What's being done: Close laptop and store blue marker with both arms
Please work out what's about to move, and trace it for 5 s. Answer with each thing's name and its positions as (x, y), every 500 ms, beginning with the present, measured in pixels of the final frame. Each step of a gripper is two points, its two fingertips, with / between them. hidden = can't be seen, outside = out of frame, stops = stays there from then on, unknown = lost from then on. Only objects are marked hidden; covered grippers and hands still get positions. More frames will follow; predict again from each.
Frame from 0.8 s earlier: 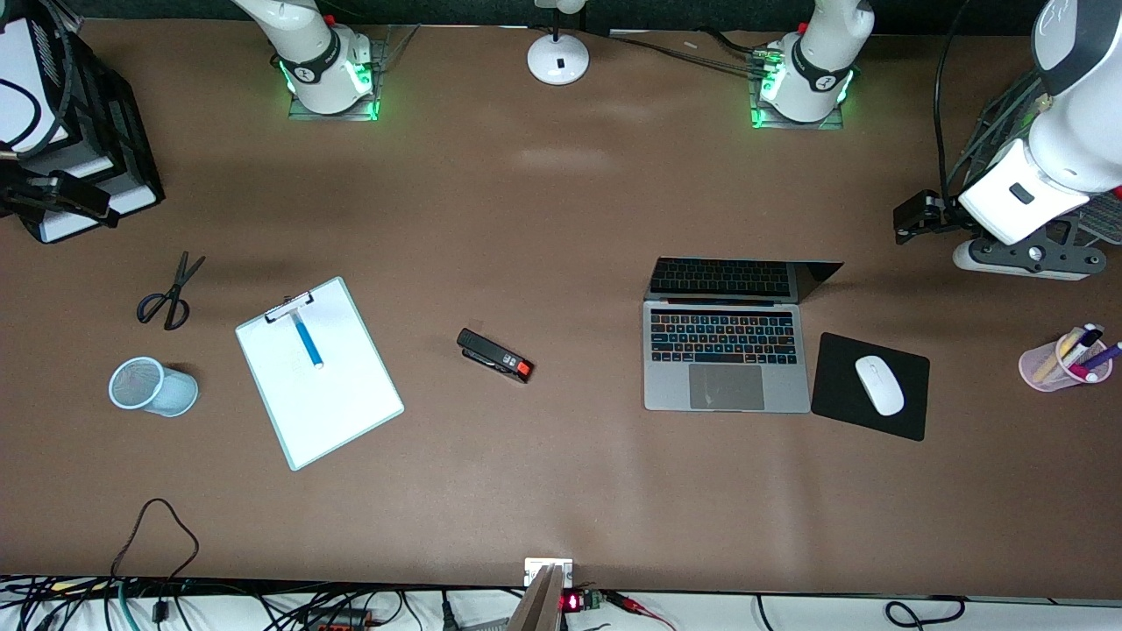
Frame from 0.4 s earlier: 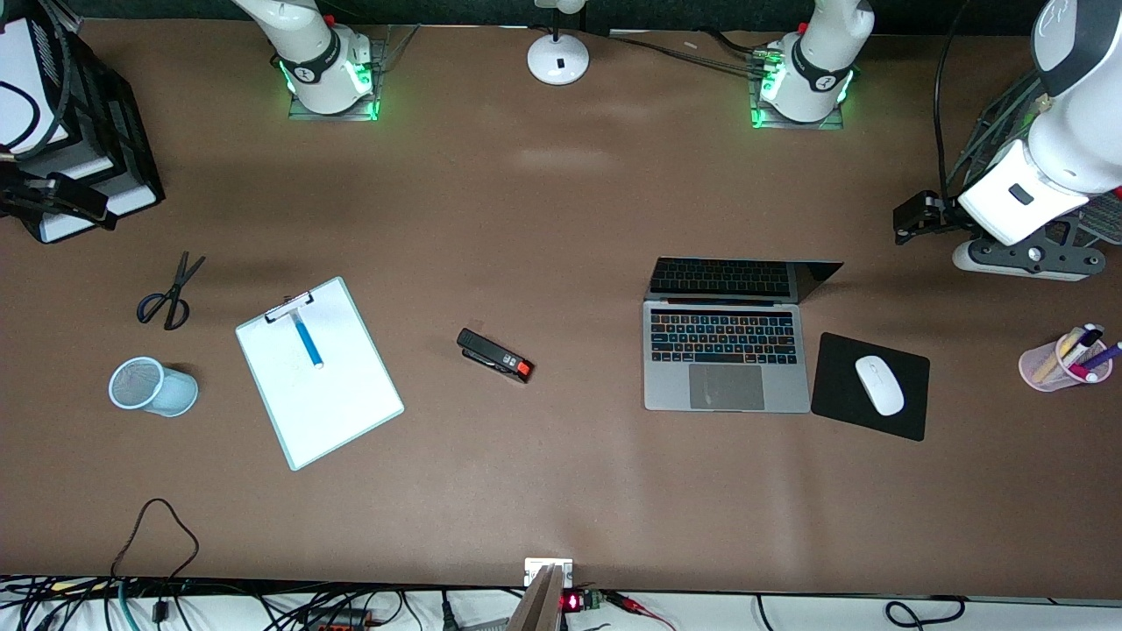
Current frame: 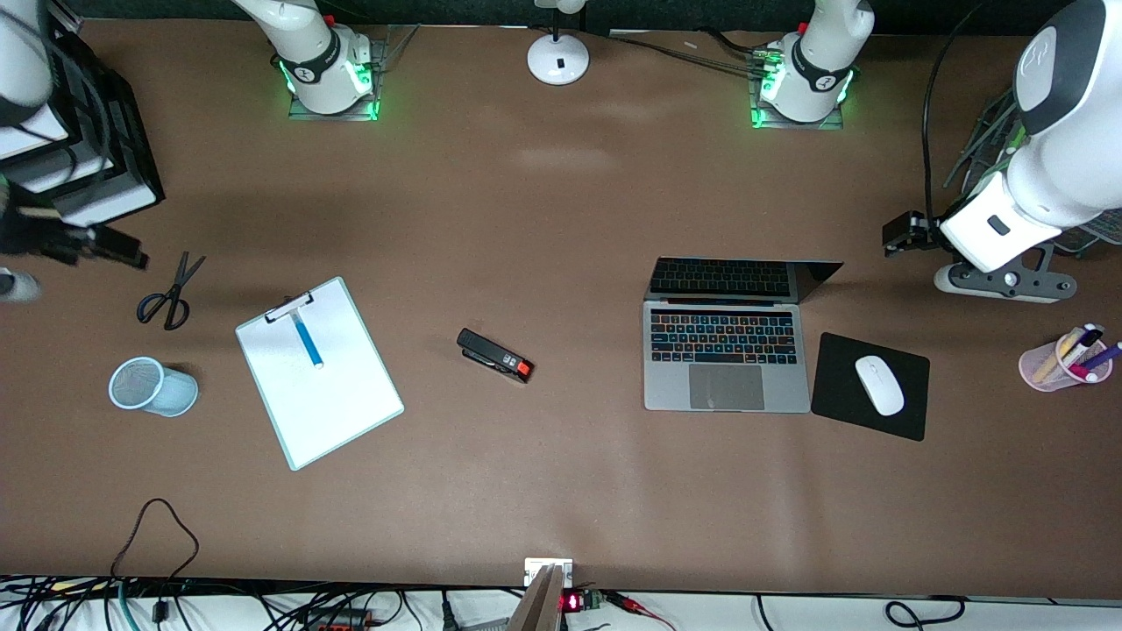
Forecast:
robot's left gripper: (888, 250)/(952, 257) (886, 237)/(901, 239) (824, 224)/(826, 224) (764, 252)/(766, 252) (751, 298)/(753, 298) (736, 331)/(737, 332) (743, 370)/(745, 370) (731, 392)/(733, 392) (724, 395)/(726, 396) (741, 391)/(743, 391) (778, 345)/(785, 346)
robot's right gripper: (80, 261)/(143, 265) (175, 326)/(231, 325) (262, 368)/(313, 360) (269, 381)/(317, 365) (290, 375)/(330, 361) (298, 371)/(336, 357) (302, 369)/(333, 357) (299, 368)/(323, 358) (301, 366)/(319, 359) stops

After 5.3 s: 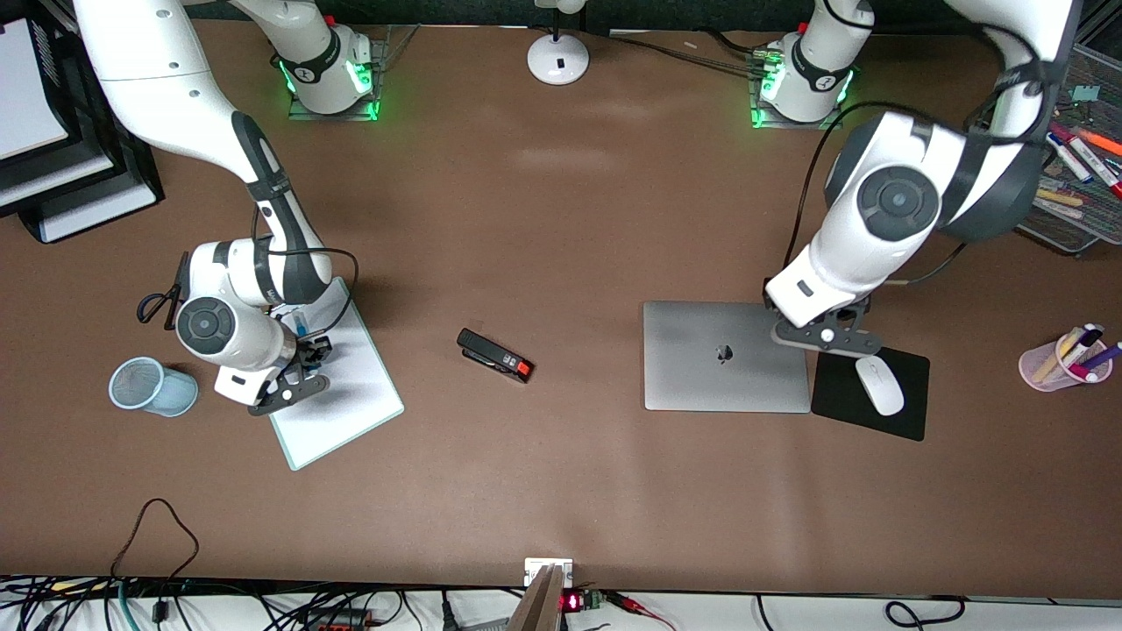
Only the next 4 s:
blue marker: (307, 338) hidden hidden (244, 376) (233, 370) (184, 356) (134, 339) (119, 346) (105, 353)
robot's left gripper: (781, 311)/(813, 316) (816, 271)/(883, 276) (894, 252)/(962, 257) (930, 233)/(997, 233) (925, 225)/(992, 229) stops
robot's right gripper: (306, 368)/(315, 364) (268, 390)/(278, 386) (238, 392)/(248, 385) (255, 396)/(264, 387) (263, 387)/(269, 376) (208, 364)/(212, 353) (155, 341)/(160, 330) (122, 360)/(127, 349) (134, 368)/(139, 358)

